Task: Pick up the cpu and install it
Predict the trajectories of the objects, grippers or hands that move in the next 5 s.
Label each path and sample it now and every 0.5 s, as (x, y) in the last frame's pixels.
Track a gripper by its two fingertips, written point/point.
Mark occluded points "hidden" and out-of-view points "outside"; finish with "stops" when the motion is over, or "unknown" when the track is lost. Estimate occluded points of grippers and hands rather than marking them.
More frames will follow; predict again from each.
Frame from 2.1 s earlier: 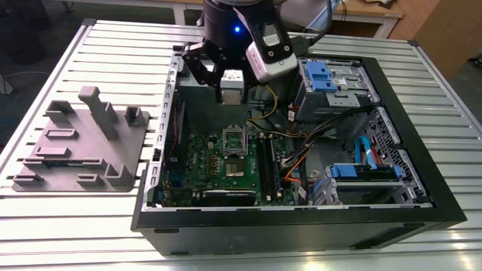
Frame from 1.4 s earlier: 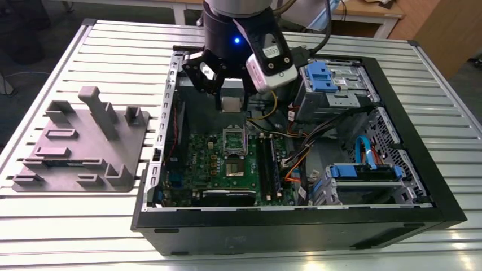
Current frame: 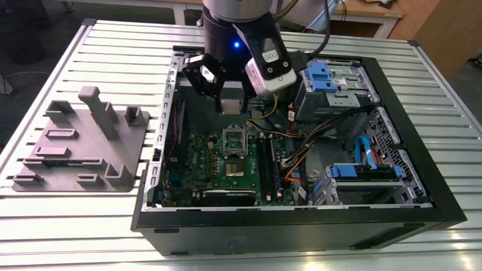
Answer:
square silver CPU: (231, 107) (231, 110) (231, 113) (230, 116) (230, 119) (230, 122) (231, 124) (231, 125) (232, 126) (232, 129) (231, 132)
gripper: (245, 114)/(222, 114) (244, 117)/(222, 117) (244, 120)/(222, 120) (244, 123)/(222, 123) (243, 126)/(222, 126) (243, 129)/(222, 130) (243, 131)/(222, 131) (243, 132)/(223, 132) (245, 133)/(224, 133) (244, 136)/(224, 137) (244, 139)/(224, 140)

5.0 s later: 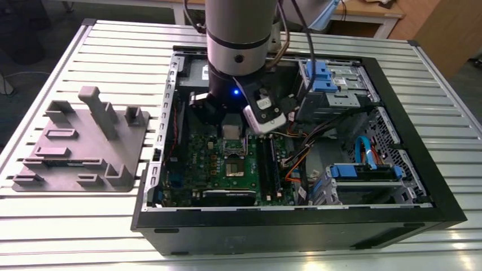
square silver CPU: (231, 132) (231, 134) (230, 137) (232, 139) (234, 140) (234, 140) (234, 141) (234, 142) stops
gripper: (244, 139)/(224, 140) (243, 142)/(224, 143) (243, 145)/(224, 145) (244, 146)/(225, 147) (246, 147)/(227, 148) (247, 149)/(228, 149) (247, 148)/(228, 148) (247, 148)/(228, 149) stops

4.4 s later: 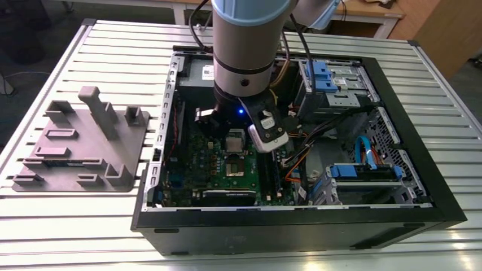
square silver CPU: (234, 145) (234, 146) (234, 147) (234, 148) (234, 150) (234, 151) (234, 152) (234, 154) stops
gripper: (247, 152)/(228, 152) (247, 152)/(228, 152) (247, 152)/(228, 153) (247, 155)/(228, 155) (247, 157)/(228, 157) (247, 158)/(228, 158) (247, 159)/(228, 160) (247, 162)/(228, 162) stops

